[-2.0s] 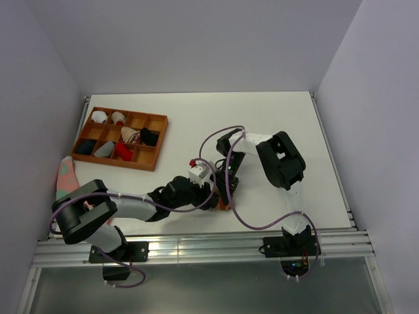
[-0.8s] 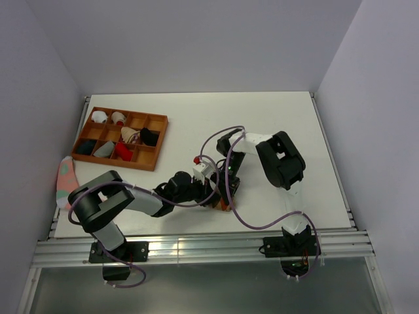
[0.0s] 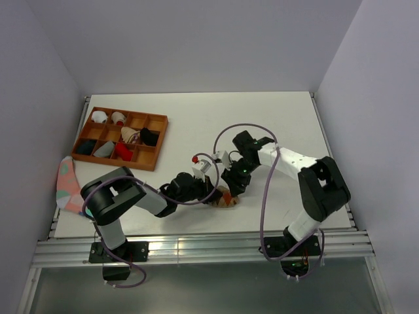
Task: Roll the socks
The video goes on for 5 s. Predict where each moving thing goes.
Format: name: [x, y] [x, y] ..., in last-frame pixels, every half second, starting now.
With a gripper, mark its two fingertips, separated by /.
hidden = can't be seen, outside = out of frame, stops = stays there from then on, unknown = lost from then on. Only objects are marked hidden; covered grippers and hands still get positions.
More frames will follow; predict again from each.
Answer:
tan and orange argyle sock: [225, 198] [224, 198] [224, 198] [223, 198] [222, 199] [221, 199] [217, 197] [215, 197] [215, 198] stops
robot's left gripper: [222, 194]/[222, 194] [223, 194]/[223, 194] [224, 194]/[224, 194] [224, 193]/[224, 193] [223, 193]/[223, 193] [207, 195]/[212, 194] [202, 207]/[208, 204] [205, 207]/[210, 202] [207, 204]/[211, 197] [208, 203]/[211, 196] [208, 200]/[211, 192]
robot's right gripper: [232, 195]/[235, 188] [238, 200]/[239, 189] [234, 206]/[234, 193] [230, 204]/[230, 191] [229, 202]/[229, 192] [227, 202]/[226, 193] [222, 200]/[223, 192] [220, 200]/[221, 193] [217, 202]/[219, 195] stops

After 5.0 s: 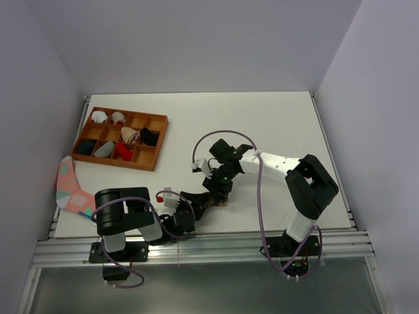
tan and orange argyle sock: [217, 200] [218, 200] [218, 199] [217, 199] [216, 198] [209, 196] [181, 165] [151, 136] [149, 141] [148, 146] [146, 149]
robot's left gripper: [208, 200]/[211, 192] [209, 199]/[212, 192] [210, 199]/[213, 190] [210, 196]/[213, 189] [210, 195]/[212, 189] [205, 193]/[207, 187] [180, 169]/[182, 164] [137, 138]/[140, 132] [143, 146]/[145, 140] [139, 152]/[141, 145] [137, 148]/[140, 142]
robot's right gripper: [215, 202]/[217, 196] [215, 203]/[217, 196] [216, 202]/[217, 195] [215, 201]/[216, 195] [215, 201]/[216, 194] [214, 201]/[216, 189] [228, 186]/[234, 171] [239, 178]/[246, 163] [240, 180]/[247, 165] [239, 181]/[246, 166] [239, 183]/[246, 168]

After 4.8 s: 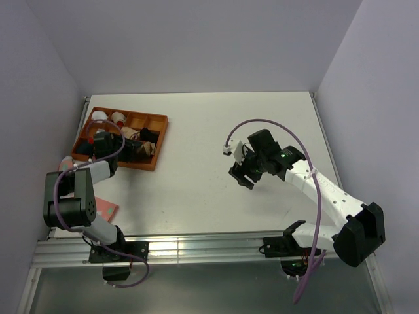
robot's left gripper: [138, 150]/[140, 143] [136, 148]/[141, 143] [135, 152]/[140, 147] [136, 153]/[142, 148] [139, 154]/[145, 150] stops

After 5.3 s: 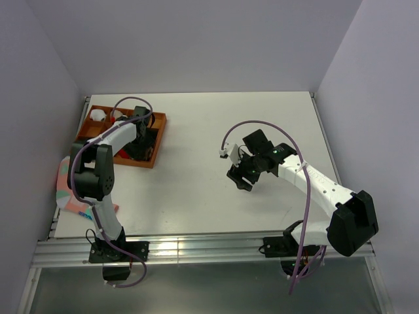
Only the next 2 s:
robot's left gripper: [136, 159]/[147, 149] [136, 157]/[148, 147] [137, 155]/[150, 143] [159, 133]/[175, 125] [193, 137]/[210, 137]
robot's right gripper: [239, 187]/[244, 173] [239, 187]/[244, 173] [239, 187]/[244, 173] [236, 170]/[249, 153] [254, 145]/[274, 135]

